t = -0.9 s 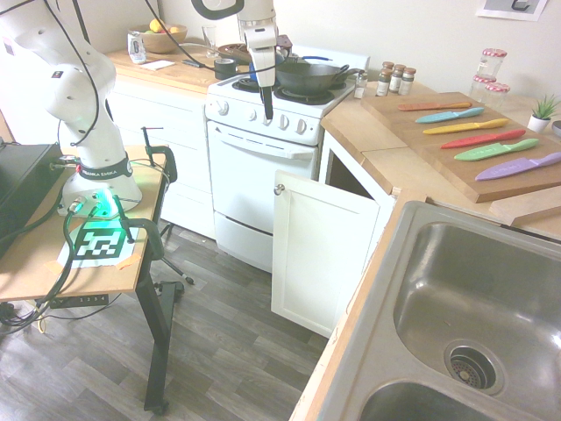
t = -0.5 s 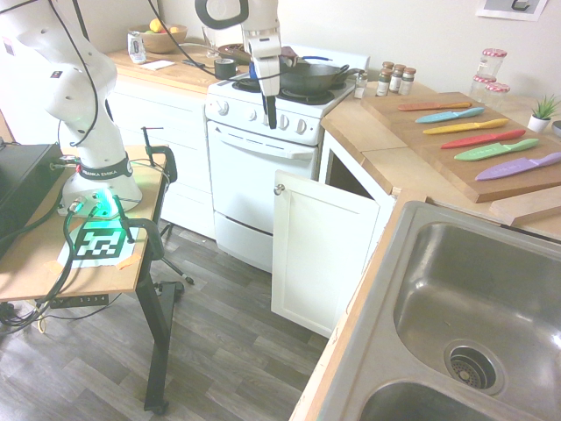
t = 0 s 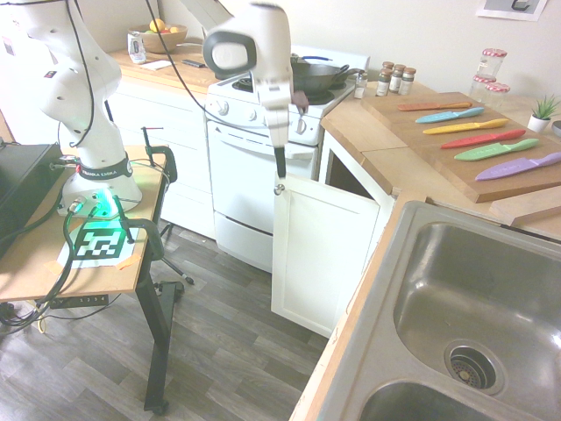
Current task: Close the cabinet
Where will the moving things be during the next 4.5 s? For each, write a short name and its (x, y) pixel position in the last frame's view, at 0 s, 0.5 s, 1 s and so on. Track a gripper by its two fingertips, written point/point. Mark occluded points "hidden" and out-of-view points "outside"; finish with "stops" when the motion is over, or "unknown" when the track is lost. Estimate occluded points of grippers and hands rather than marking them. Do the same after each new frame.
gripper: (282, 172)/(280, 158) (296, 203)/(289, 188) (316, 205)/(305, 192) (322, 217)/(310, 205) (324, 216)/(312, 204) (321, 212)/(314, 205) (316, 209)/(314, 207) (310, 203)/(310, 203) (306, 195)/(306, 195) (315, 179)/(315, 179)

